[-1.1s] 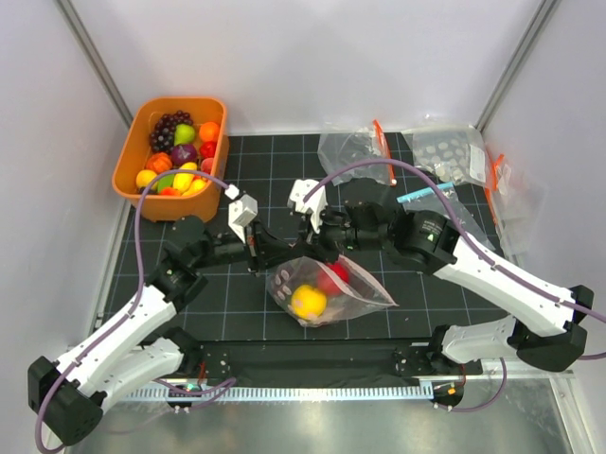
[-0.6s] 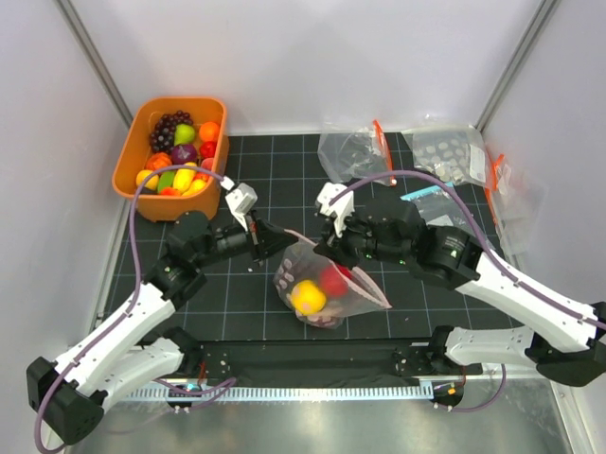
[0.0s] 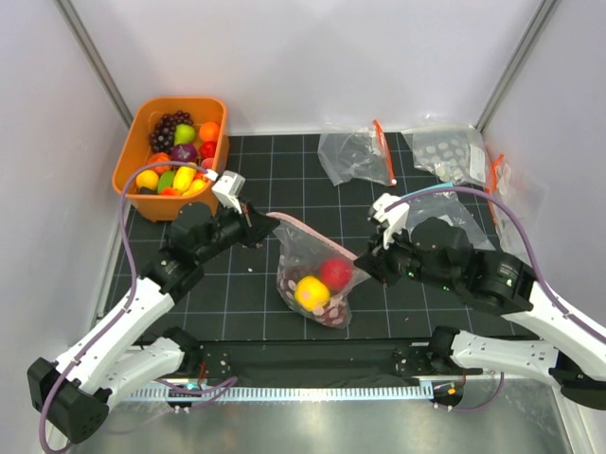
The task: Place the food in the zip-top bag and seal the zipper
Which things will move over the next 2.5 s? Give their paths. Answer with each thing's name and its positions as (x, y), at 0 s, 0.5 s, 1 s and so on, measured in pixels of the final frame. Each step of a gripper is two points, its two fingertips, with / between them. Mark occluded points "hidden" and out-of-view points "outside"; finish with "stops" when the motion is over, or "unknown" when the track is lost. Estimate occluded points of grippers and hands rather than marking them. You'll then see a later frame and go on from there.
clear dotted zip-top bag with pink zipper: (316, 270) (316, 267) (291, 240) (216, 201) stops
yellow toy fruit: (312, 293) (311, 289) (294, 263) (228, 219) stops
red toy fruit: (335, 273) (333, 268) (306, 239) (224, 196) stops
dark purple toy grapes: (312, 299) (312, 296) (291, 277) (222, 237) stops
robot's left gripper: (277, 219)/(277, 219) (276, 221)/(276, 221) (245, 197)/(245, 197) (166, 192)/(181, 184) (171, 201)/(204, 191) (194, 248)/(224, 248)
robot's right gripper: (356, 260)/(359, 257) (370, 267)/(376, 262) (366, 270)/(388, 253) (359, 268)/(381, 252) (347, 267)/(375, 253) (356, 277)/(386, 268)

